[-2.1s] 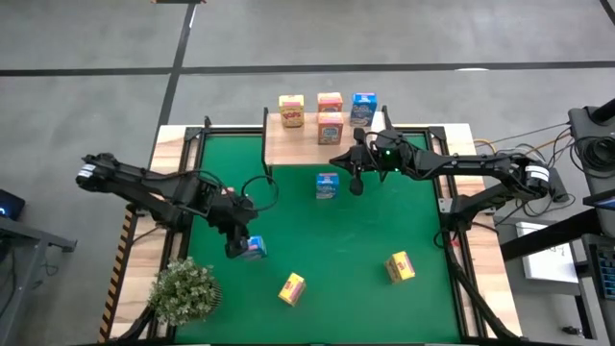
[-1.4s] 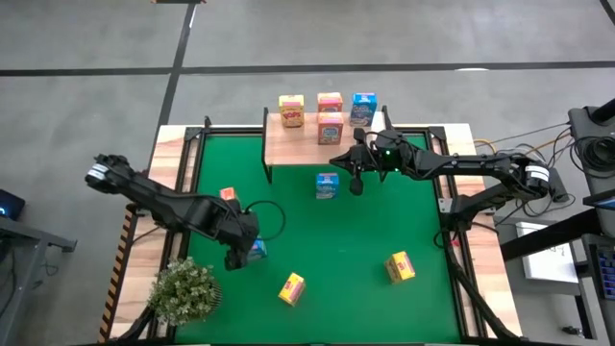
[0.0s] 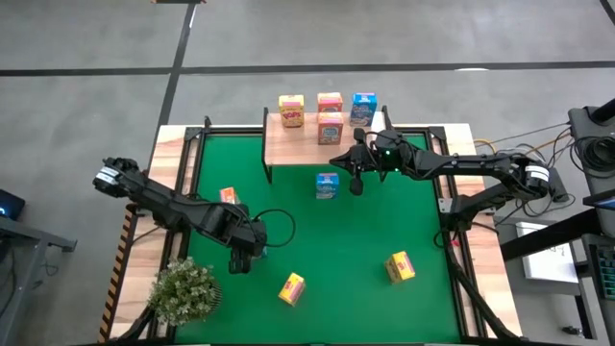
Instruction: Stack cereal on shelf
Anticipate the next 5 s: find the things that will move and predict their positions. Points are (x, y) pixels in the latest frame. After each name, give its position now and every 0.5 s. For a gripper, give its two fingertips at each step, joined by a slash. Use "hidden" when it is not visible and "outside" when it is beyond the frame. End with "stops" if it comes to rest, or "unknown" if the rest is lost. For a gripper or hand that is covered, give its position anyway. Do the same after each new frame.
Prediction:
blue cereal box: (255, 248) (257, 247) (269, 235) (286, 216) (298, 202) (300, 196) (302, 191) (304, 187) (306, 186) (305, 180) (331, 160)
robot's left gripper: (250, 241)/(250, 251) (250, 241)/(250, 249) (264, 232)/(264, 240) (277, 212)/(277, 221) (283, 194)/(283, 202) (285, 190)/(286, 198) (285, 187)/(286, 195) (288, 184)/(289, 192) (289, 184)/(290, 192) (288, 175)/(288, 190) (283, 169)/(283, 185)
robot's right gripper: (329, 161)/(329, 161) (329, 161)/(329, 161) (339, 166)/(339, 166) (344, 178)/(344, 178) (329, 186)/(328, 180) (312, 190)/(310, 172) (302, 198)/(298, 181) (299, 194)/(296, 181) (299, 192)/(297, 183) (305, 185)/(304, 176) (336, 165)/(336, 156)

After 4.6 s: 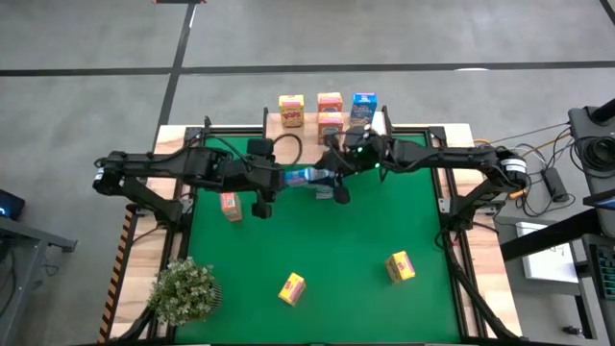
blue cereal box: (303, 177) (338, 155) (354, 141) (353, 141) (352, 141) (352, 141) (352, 141) (352, 141) (351, 141) (355, 136) (361, 130)
robot's left gripper: (286, 169)/(286, 185) (284, 172)/(284, 188) (291, 182)/(289, 198) (282, 178)/(282, 194) stops
robot's right gripper: (310, 180)/(309, 171) (344, 161)/(344, 152) (360, 140)/(362, 132) (358, 144)/(361, 134) (363, 140)/(368, 127) (362, 128)/(367, 116) (358, 133)/(363, 121) (353, 140)/(357, 127) (353, 137)/(357, 127) (357, 135)/(358, 127) (364, 128)/(364, 120)

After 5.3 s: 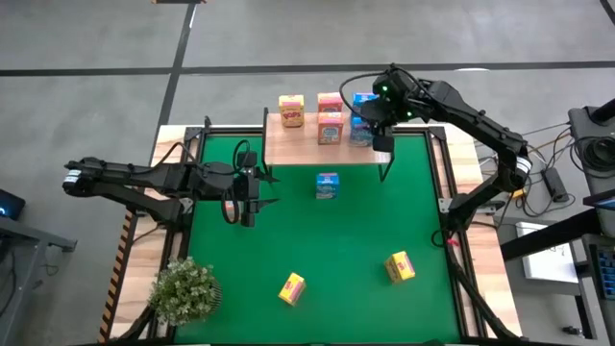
robot's right gripper: (364, 128)/(364, 120) (364, 129)/(364, 121) (363, 129)/(363, 119) (361, 124)/(363, 113) (356, 154)/(356, 151) (364, 145)/(364, 145) (368, 140)/(368, 140) (354, 145)/(354, 145) stops

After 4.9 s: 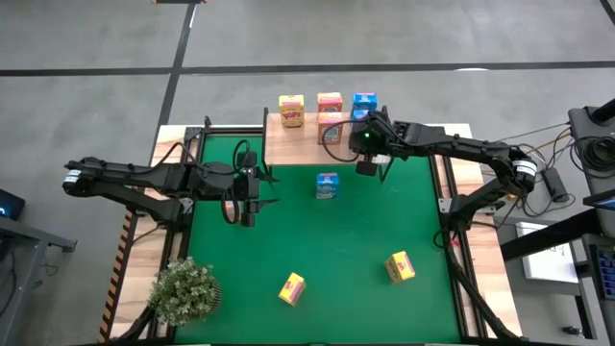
orange cereal box: (231, 205) (231, 205) (231, 205) (231, 205) (231, 205) (232, 205) (274, 185) (325, 159) (323, 157) (325, 145) (324, 145)
robot's left gripper: (280, 182)/(280, 198) (263, 171)/(269, 183) (248, 195)/(257, 200) (230, 192)/(247, 197) (222, 197)/(238, 200) (227, 198)/(236, 200) (266, 174)/(272, 181) (315, 148)/(315, 160) (321, 145)/(320, 156) (323, 136)/(322, 147) (323, 135)/(323, 146)
robot's right gripper: (357, 143)/(357, 143) (355, 147)/(355, 147) (355, 159)/(355, 159) (353, 169)/(353, 169) (354, 170)/(354, 170) stops

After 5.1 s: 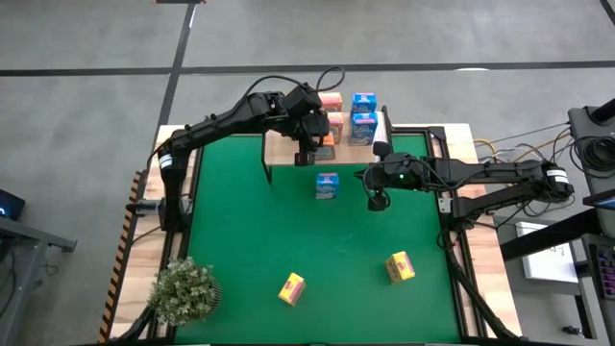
robot's left gripper: (323, 134)/(323, 145) (320, 128)/(319, 145) (299, 140)/(299, 144) (307, 142)/(307, 142) (313, 142)/(313, 142) (316, 144)/(316, 144) (318, 141)/(318, 141) (313, 150)/(313, 150) (324, 165)/(324, 165) (324, 153)/(324, 153) (323, 150)/(323, 150)
robot's right gripper: (354, 175)/(354, 175) (354, 175)/(354, 175) (353, 174)/(353, 174) (353, 174)/(353, 174) (353, 174)/(353, 174) (353, 174)/(353, 174) (353, 174)/(353, 174) (353, 171)/(353, 171) (351, 156)/(351, 156) stops

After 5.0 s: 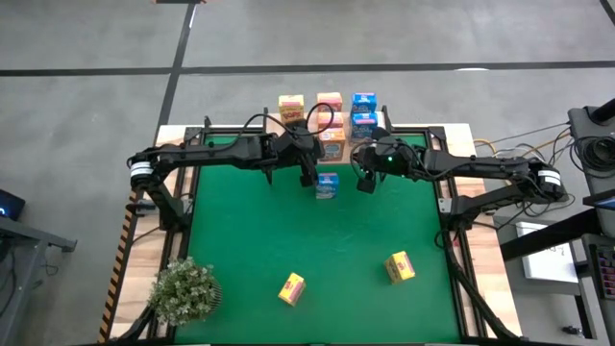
robot's left gripper: (323, 150)/(323, 150) (315, 160)/(315, 160) (300, 175)/(300, 175) stops
robot's right gripper: (350, 156)/(350, 156) (346, 167)/(346, 167) (349, 205)/(349, 205) (368, 243)/(368, 243) (403, 271)/(405, 270) (397, 269)/(410, 260) (395, 266)/(407, 258) (397, 265)/(408, 258) (399, 264)/(415, 254) (393, 266)/(406, 257) (395, 263)/(403, 257)

